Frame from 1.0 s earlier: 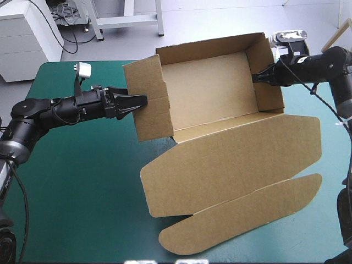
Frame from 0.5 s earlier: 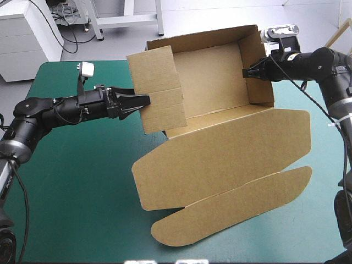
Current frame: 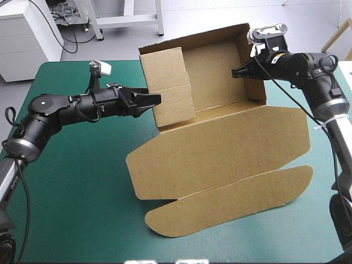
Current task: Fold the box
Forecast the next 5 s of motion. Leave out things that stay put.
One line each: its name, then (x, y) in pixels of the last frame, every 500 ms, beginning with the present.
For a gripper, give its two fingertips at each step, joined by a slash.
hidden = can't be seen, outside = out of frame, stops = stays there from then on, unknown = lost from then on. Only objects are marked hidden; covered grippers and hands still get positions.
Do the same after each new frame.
brown cardboard box: (216, 127) (205, 123) (203, 119) (203, 117) (204, 128) (204, 150) (202, 171) (202, 173) (204, 173) stops
left gripper: (161, 98)/(158, 101) (159, 89)/(155, 91) (160, 81)/(155, 83) (151, 77)/(147, 78) (149, 84)/(144, 84) (152, 102)/(148, 102) (157, 120)/(152, 119) (164, 123)/(149, 120) (155, 107)/(138, 104) (135, 95)/(117, 92) (89, 100)/(69, 95)
right gripper: (244, 70)/(248, 69) (239, 69)/(244, 68) (239, 67)/(243, 66) (240, 66)/(244, 65) (240, 76)/(244, 75) (237, 95)/(241, 94) (232, 114)/(237, 114) (221, 123)/(238, 120) (231, 109)/(249, 105) (239, 98)/(258, 94) (237, 99)/(256, 94)

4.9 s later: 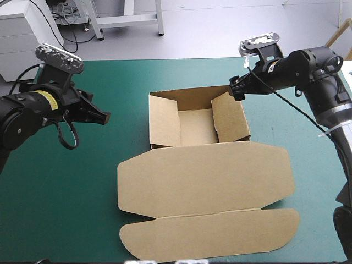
brown cardboard box: (206, 173) (206, 173) (206, 173) (208, 176) (221, 173) (263, 156) (306, 148) stops
left gripper: (90, 97)/(69, 92) (90, 118)/(74, 111) (102, 146)/(89, 138) (109, 159)/(98, 151) (109, 160)/(98, 152) (108, 160)/(97, 152) (108, 160)/(97, 152) (108, 160)/(96, 152) (105, 160)/(92, 152) (103, 160)/(89, 152) (99, 165)/(83, 157)
right gripper: (239, 98)/(257, 94) (231, 104)/(249, 100) (225, 113)/(242, 110) (226, 119)/(238, 117) (241, 112)/(245, 111) (261, 101)/(265, 100) outside outside outside outside (260, 112)/(264, 111)

